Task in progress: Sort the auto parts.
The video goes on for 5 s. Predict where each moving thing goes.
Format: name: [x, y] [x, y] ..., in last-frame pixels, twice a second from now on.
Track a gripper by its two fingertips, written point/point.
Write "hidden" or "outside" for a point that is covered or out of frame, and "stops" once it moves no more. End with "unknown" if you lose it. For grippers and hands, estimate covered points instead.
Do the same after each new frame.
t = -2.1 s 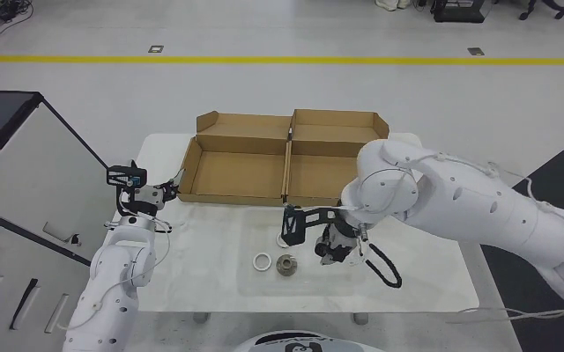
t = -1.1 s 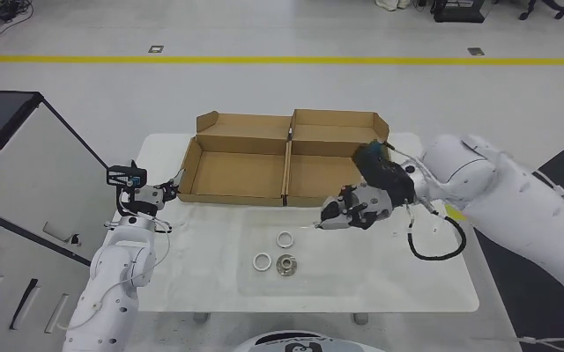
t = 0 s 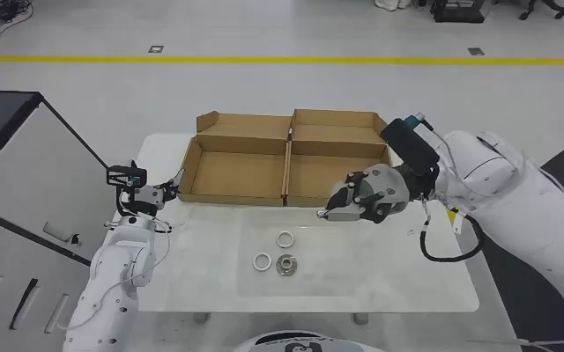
small silver bolt: [322, 214] [354, 209] [390, 210] [400, 209] [409, 208] [413, 207] [395, 203] [377, 208] [366, 214] [384, 220] [402, 227]
robot's right gripper: [322, 213]/[322, 213] [354, 210]/[353, 209] [388, 212]/[386, 210] [388, 212]/[386, 210] [431, 207]/[428, 206] [394, 211]/[392, 210] [370, 207]/[368, 206] [414, 203]/[412, 202] [360, 217]/[358, 216] [411, 234]/[409, 232] [411, 234]/[409, 232]

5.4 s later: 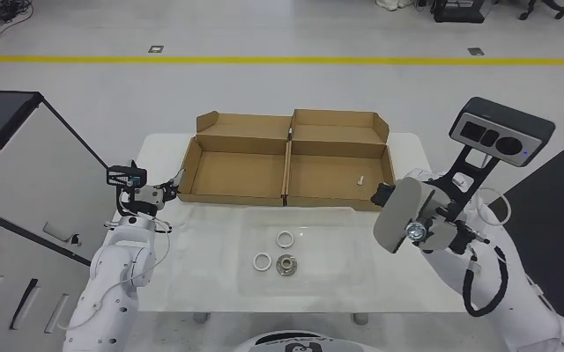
small silver bolt: [416, 231] [367, 147] [362, 126] [361, 122] [350, 121] hidden hidden hidden hidden hidden hidden
robot's right gripper: [411, 234]/[409, 232] [361, 147]/[360, 146] [361, 123]/[362, 123] [365, 121]/[365, 120] [352, 128]/[352, 127] [350, 148]/[350, 147] [356, 160]/[356, 160] [353, 167]/[354, 167] [345, 173]/[346, 173] [341, 179]/[342, 179] [340, 186]/[344, 179]

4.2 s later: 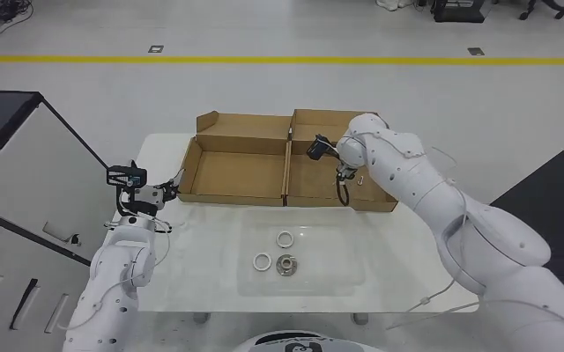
robot's left gripper: [130, 164]/[187, 172] [130, 164]/[187, 172] [130, 164]/[187, 172] [130, 164]/[187, 172] [130, 164]/[187, 172] [130, 164]/[187, 172] [130, 164]/[187, 172] [130, 164]/[187, 172] [129, 151]/[190, 168] [168, 137]/[223, 178] [226, 145]/[261, 202]
robot's right gripper: [343, 177]/[343, 176] [341, 181]/[342, 180] [334, 189]/[349, 169] [327, 178]/[353, 144] [332, 178]/[358, 135] [366, 195]/[381, 143] [438, 198]/[440, 144] [444, 198]/[444, 145] stops

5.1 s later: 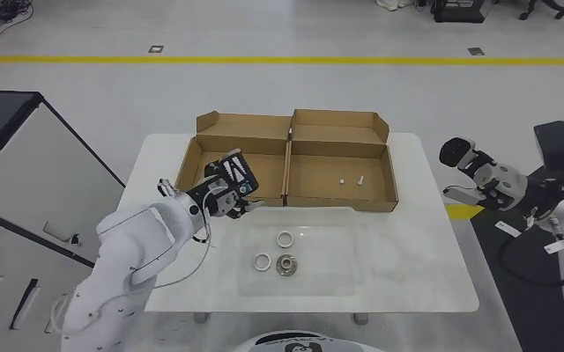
robot's left gripper: [232, 148]/[264, 205] [257, 169]/[278, 226] [270, 185]/[284, 242] [266, 198]/[272, 255] [268, 209]/[271, 267] [277, 216]/[281, 273] [277, 216]/[281, 272] [277, 216]/[281, 273] [278, 222]/[282, 278] [289, 226]/[293, 281] [286, 234]/[290, 278]

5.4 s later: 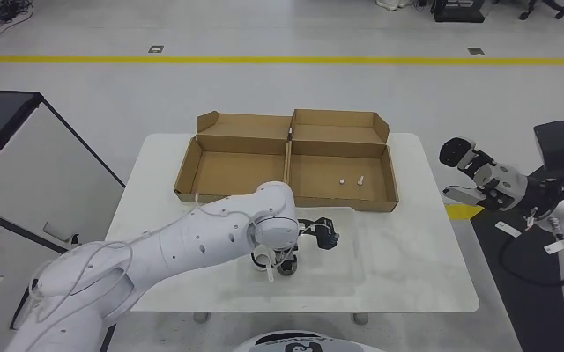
metal flange hub: [286, 265] [286, 265] [286, 265] [286, 264] [286, 262] [286, 261] [287, 259] [288, 252] [285, 236] [286, 227] [291, 223]
robot's left gripper: [286, 248]/[289, 275] [284, 251]/[286, 276] [284, 251]/[286, 274] [285, 250]/[287, 269] [285, 251]/[287, 272] [285, 251]/[286, 271] [286, 255]/[287, 262] [287, 249]/[287, 257] [286, 231]/[286, 239] [283, 224]/[282, 231] [294, 220]/[293, 228]

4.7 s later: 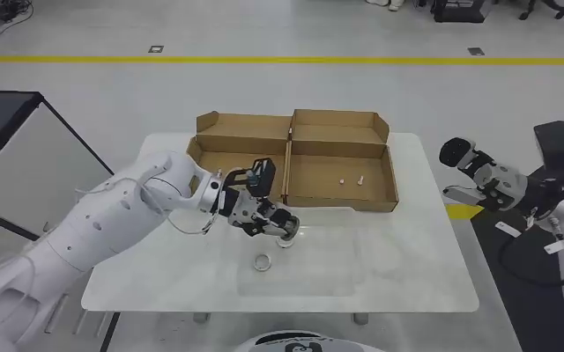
metal flange hub: [288, 226] [293, 221] [298, 217] [302, 212] [282, 204] [266, 198] [267, 199] [249, 192] [220, 177] [238, 196] [199, 182]
robot's left gripper: [289, 223]/[287, 231] [294, 220]/[293, 228] [296, 220]/[294, 229] [304, 206]/[302, 215] [286, 192]/[283, 202] [267, 191]/[263, 202] [267, 191]/[263, 202] [251, 183]/[244, 195] [224, 168]/[215, 180] [239, 187]/[232, 200] [211, 176]/[201, 189]

